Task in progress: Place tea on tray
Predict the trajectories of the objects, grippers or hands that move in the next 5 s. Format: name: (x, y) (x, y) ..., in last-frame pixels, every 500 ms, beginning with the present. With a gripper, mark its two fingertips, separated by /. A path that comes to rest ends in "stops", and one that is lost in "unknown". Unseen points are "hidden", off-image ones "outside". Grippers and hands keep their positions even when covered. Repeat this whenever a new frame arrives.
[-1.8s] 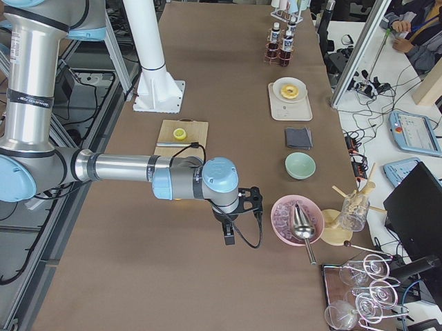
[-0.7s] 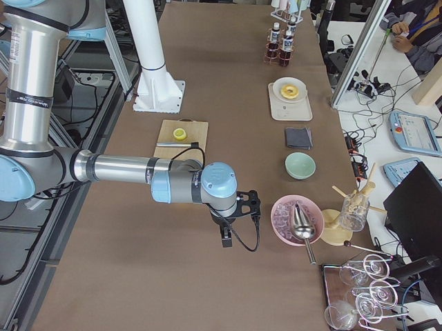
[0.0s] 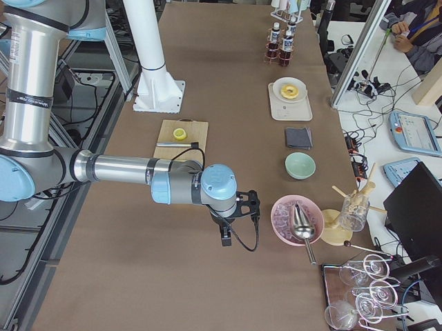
left gripper: (227, 246)/(227, 239) (227, 245)/(227, 239) (227, 245)/(227, 239) (228, 244)/(228, 238) (229, 243)/(229, 237) (231, 243)/(230, 237) (232, 251)/(231, 244) (233, 255)/(231, 249) stops

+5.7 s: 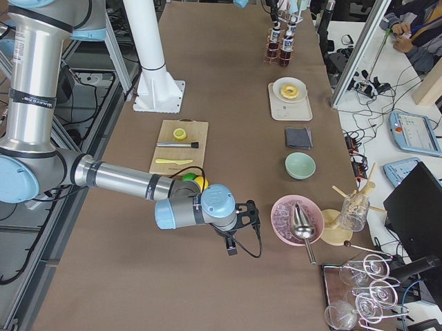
tea bottle with white cap: (274, 40) (274, 26) (274, 11) (262, 27) (249, 46) (236, 65) (230, 77) (229, 80) (227, 82) stops
left gripper: (233, 254)/(231, 248) (233, 254)/(232, 248) (233, 254)/(232, 248) (240, 234)/(239, 228) (247, 211)/(246, 205) (255, 188)/(253, 182) (250, 176)/(250, 171) (248, 174)/(247, 170) (245, 173)/(245, 169) (243, 155)/(243, 151) (240, 124)/(240, 120)
right gripper: (275, 25)/(276, 22) outside outside outside outside (238, 50)/(238, 46) (231, 63)/(230, 59) (229, 66)/(229, 62) (228, 68)/(228, 64) (231, 62)/(231, 58) (239, 49)/(239, 45)

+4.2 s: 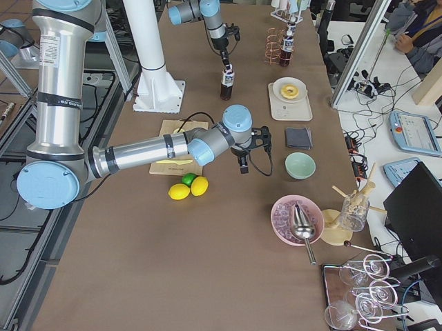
tea bottle with white cap: (227, 83) (226, 83) (226, 83) (226, 83) (226, 83) (226, 83) (227, 83) (227, 82) (229, 81) (245, 82) (268, 85)
left gripper: (244, 173)/(244, 168) (242, 142)/(242, 137) (239, 110)/(240, 106) (235, 80)/(237, 77) (227, 65)/(228, 62) (227, 70)/(228, 66) (226, 69)/(227, 66) (226, 69)/(227, 65) (226, 68)/(228, 65) (244, 69)/(245, 66) (271, 71)/(271, 68)
right gripper: (227, 69)/(227, 66) (235, 56)/(235, 52) (242, 43)/(242, 39) (249, 31)/(249, 27) (255, 27)/(256, 24) (257, 23)/(258, 20) (256, 22)/(257, 19) (255, 21)/(255, 19) (253, 20)/(254, 17) outside outside

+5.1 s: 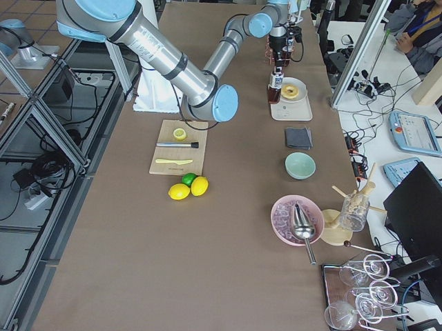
tea bottle with white cap: (275, 86) (291, 95) (292, 97) (292, 100) (292, 101) (292, 101) hidden hidden hidden hidden (292, 101)
left gripper: (278, 72)/(278, 68) (295, 81)/(295, 77) (296, 84)/(296, 80) (297, 86)/(297, 82) (301, 86)/(301, 82) (304, 86)/(304, 80) (299, 112)/(302, 107) (289, 147)/(296, 143) (273, 174)/(280, 171) (257, 202)/(264, 199) (244, 223)/(251, 222)

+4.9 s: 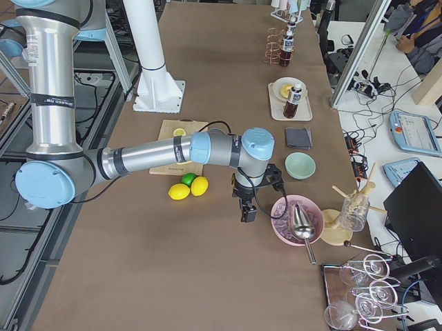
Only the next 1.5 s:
left gripper: (244, 222)/(252, 221) (241, 225)/(249, 224) (238, 228)/(246, 227) (235, 231)/(243, 230)

